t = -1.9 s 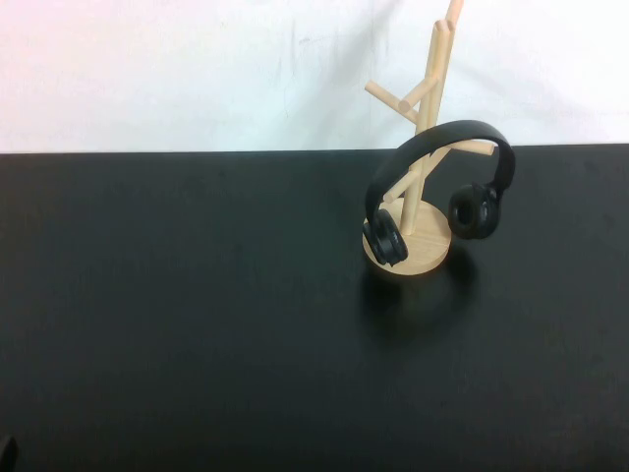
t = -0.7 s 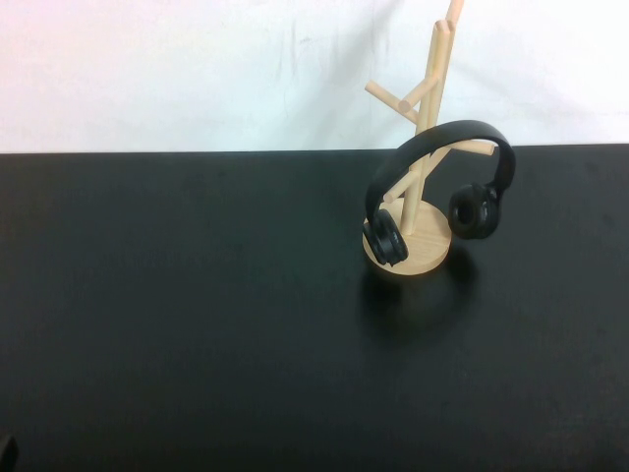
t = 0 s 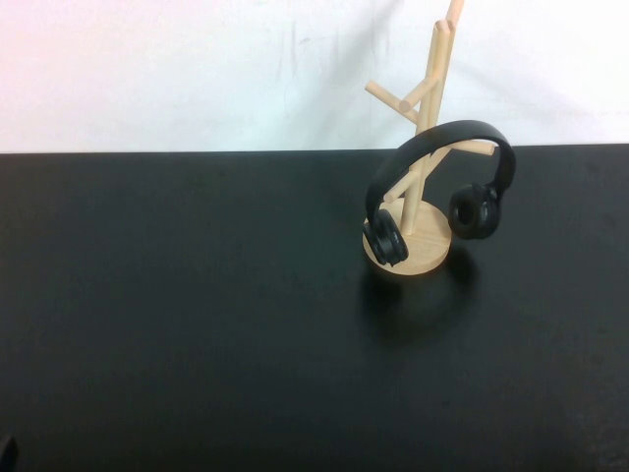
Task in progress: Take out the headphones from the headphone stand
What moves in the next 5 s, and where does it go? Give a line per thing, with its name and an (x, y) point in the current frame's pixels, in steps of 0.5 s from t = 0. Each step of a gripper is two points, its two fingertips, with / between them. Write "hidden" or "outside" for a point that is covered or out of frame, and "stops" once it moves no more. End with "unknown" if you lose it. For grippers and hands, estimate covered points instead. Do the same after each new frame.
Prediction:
black headphones: (439, 190) (439, 190) (439, 190) (439, 190) (439, 190) (439, 190) (440, 190) (444, 191) (457, 190) (492, 203) (519, 285)
right gripper: outside outside outside (454, 205)/(474, 189) (396, 164)/(417, 146) (382, 155)/(404, 138) (372, 152)/(395, 139) (374, 152)/(388, 144) (382, 152)/(393, 146) (405, 173)/(416, 166) (418, 271)/(434, 264)

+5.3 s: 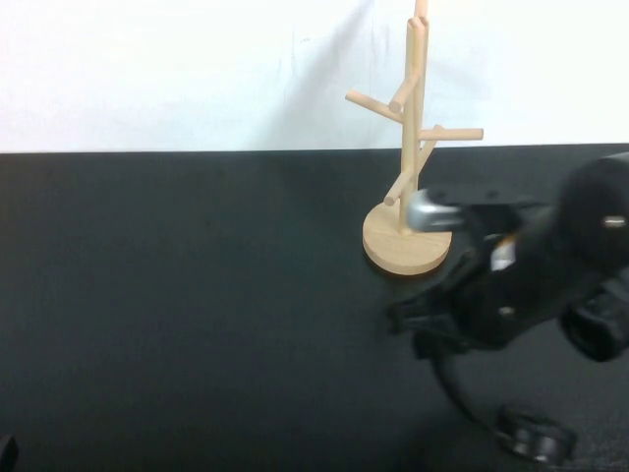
black headphones: (528, 357) (398, 349) (382, 350) (369, 350) stops
right gripper: (419, 356)/(440, 347) (302, 353)/(322, 344) (297, 349)/(327, 340) (311, 341)/(351, 331) (421, 324)/(475, 315) (531, 324)/(596, 313) outside outside outside outside outside

